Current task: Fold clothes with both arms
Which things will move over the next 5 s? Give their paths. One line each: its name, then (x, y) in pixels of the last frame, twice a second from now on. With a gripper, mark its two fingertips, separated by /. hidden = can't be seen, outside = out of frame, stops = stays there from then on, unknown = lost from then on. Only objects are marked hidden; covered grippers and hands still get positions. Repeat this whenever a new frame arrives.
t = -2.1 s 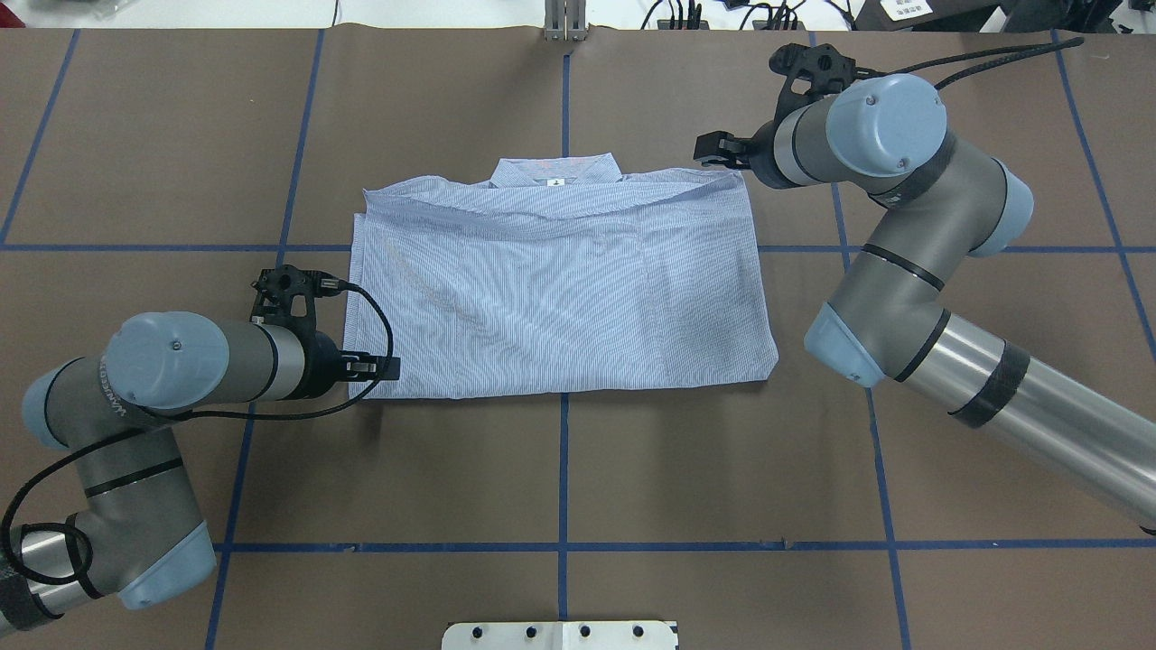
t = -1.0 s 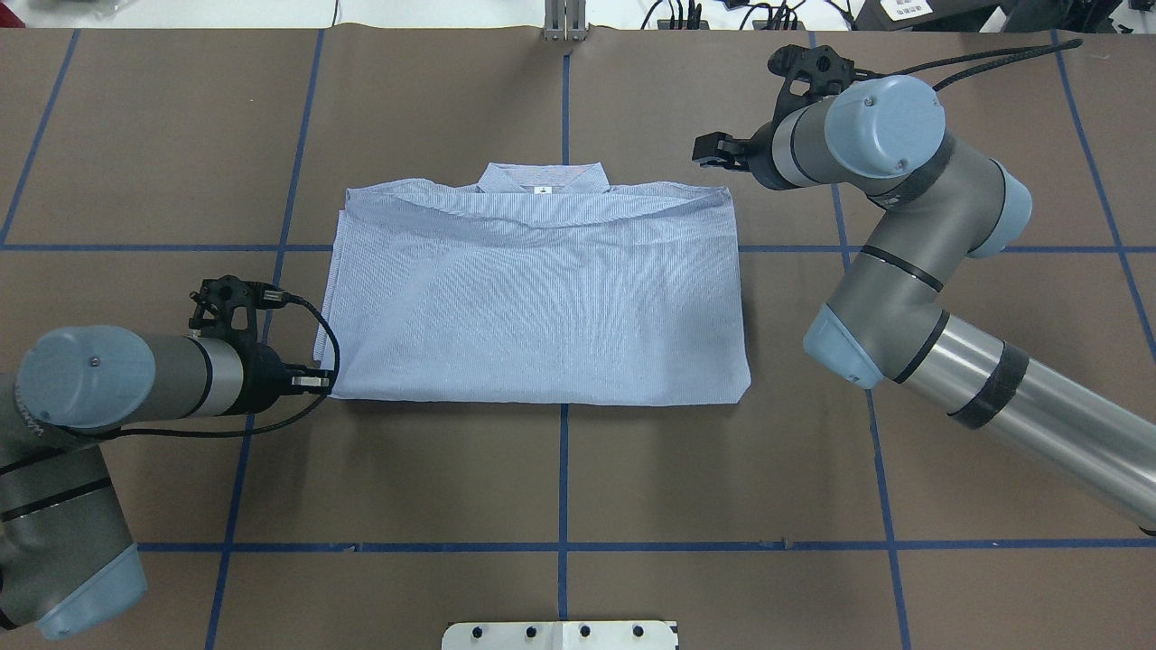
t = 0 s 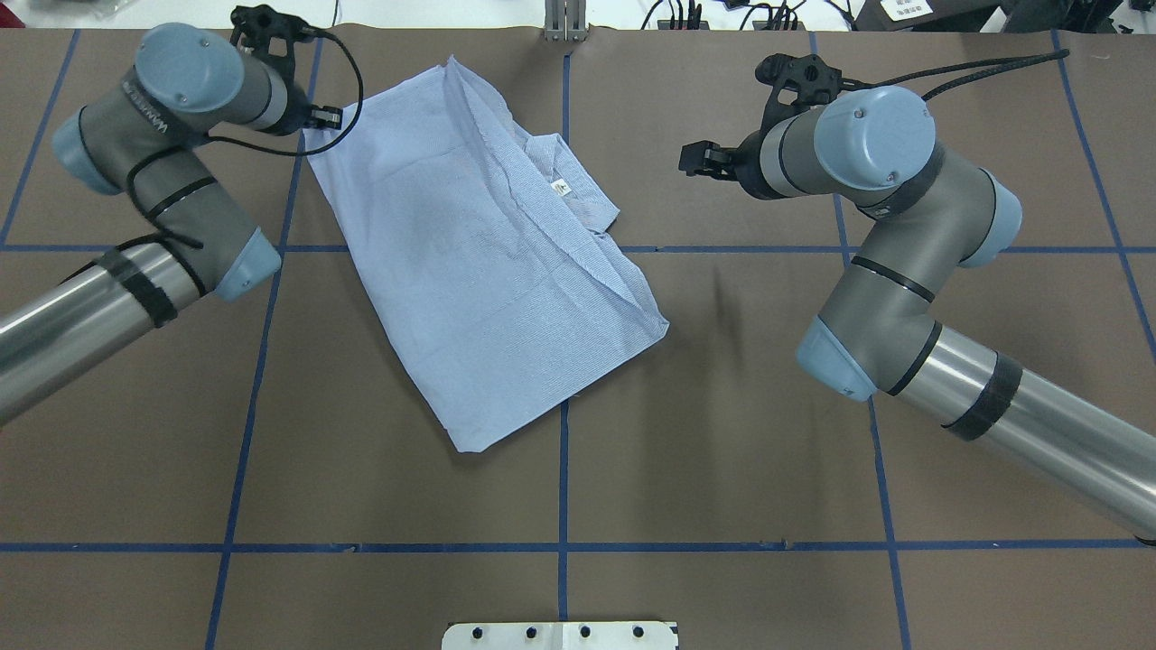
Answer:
light blue striped shirt: (477, 258) (475, 249) (473, 240) stops
robot's left gripper: (320, 121)/(321, 121) (353, 76)/(354, 76) (316, 76)/(357, 85) (290, 83)/(350, 95) (294, 88)/(355, 98) (295, 90)/(356, 100) (296, 91)/(355, 101) (295, 92)/(355, 102) (296, 92)/(356, 102) (298, 91)/(358, 101) (301, 130)/(361, 133)
robot's right gripper: (691, 168)/(753, 182) (667, 176)/(729, 192) (610, 198)/(673, 220) (577, 275)/(637, 306) (578, 323)/(630, 354) (582, 335)/(632, 365) (585, 337)/(630, 363) (589, 336)/(624, 357) (585, 333)/(615, 352) (590, 338)/(595, 341) (590, 337)/(593, 339)

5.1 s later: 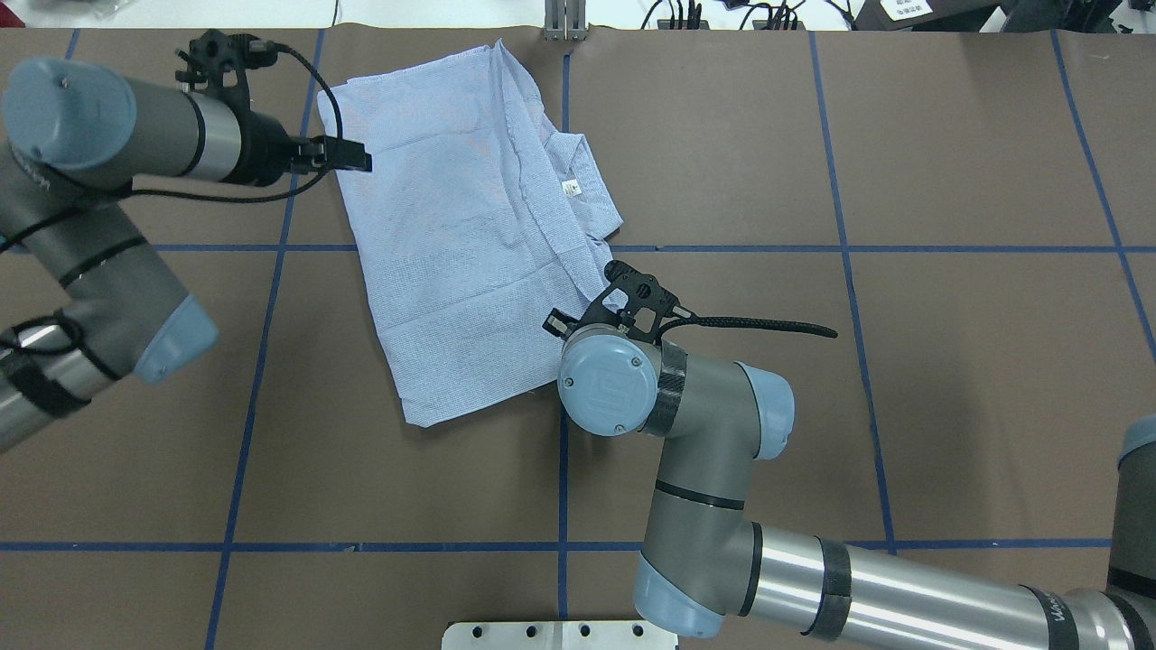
light blue striped shirt: (471, 233) (471, 233) (471, 233) (471, 233) (471, 233) (471, 233) (473, 235) (485, 268) (497, 327) (492, 326) (482, 316)
robot's left gripper: (311, 165)/(370, 164) (359, 309)/(414, 286) (385, 381)/(432, 343) (387, 399)/(433, 362) (398, 418)/(443, 383) (420, 422)/(448, 398) (441, 409)/(442, 408) (462, 405)/(463, 404) (439, 429)/(440, 428) (404, 367)/(405, 366) (386, 291)/(388, 290)
robot's right gripper: (589, 336)/(592, 338) (588, 334)/(591, 336) (588, 333)/(591, 335) (584, 327)/(587, 329) (583, 320)/(587, 322) (584, 319)/(587, 321) (592, 320)/(595, 322) (618, 341)/(621, 343) (632, 407)/(636, 410) (598, 369)/(602, 371) (538, 262)/(542, 264)

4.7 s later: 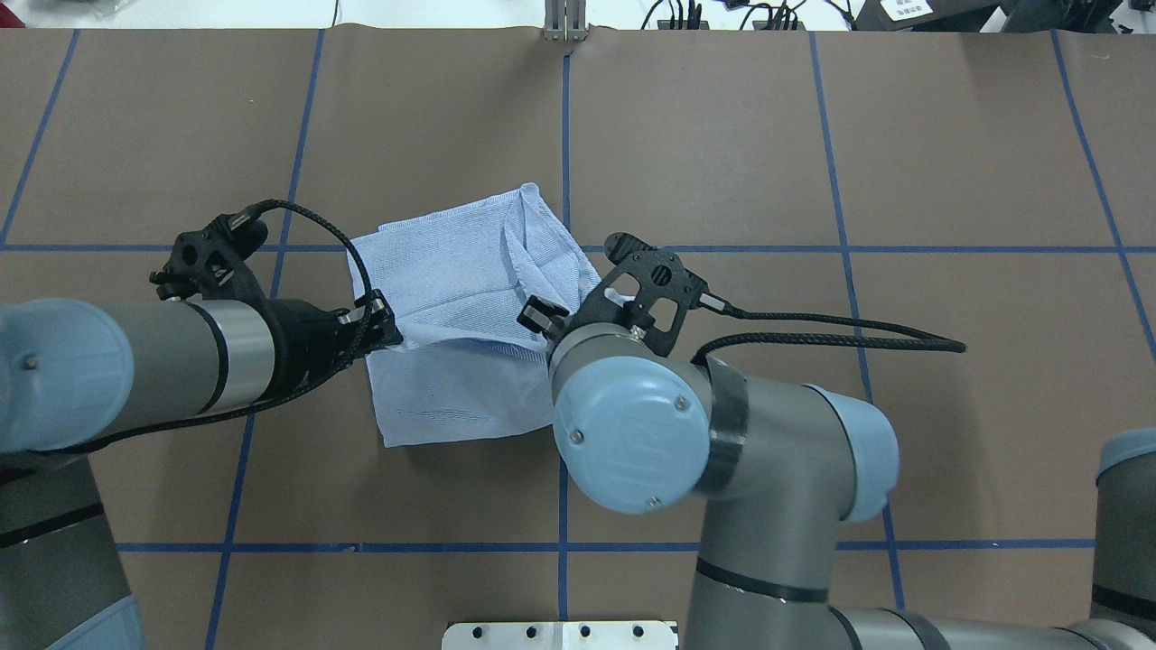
light blue striped shirt: (486, 323) (479, 310) (476, 293) (475, 280) stops
robot's left gripper: (395, 332)/(396, 331) (382, 270)/(383, 269) (374, 225)/(376, 224) (371, 210)/(372, 209) (359, 211)/(382, 204) (315, 193)/(379, 186) (204, 167)/(271, 178) outside/(19, 152) outside outside outside
robot's right gripper: (573, 323)/(576, 325) (512, 228)/(516, 230) (506, 193)/(509, 195) (513, 194)/(516, 196) (493, 184)/(497, 186) (458, 116)/(510, 131) (597, 113)/(670, 118) (894, 113)/(972, 95) outside outside outside

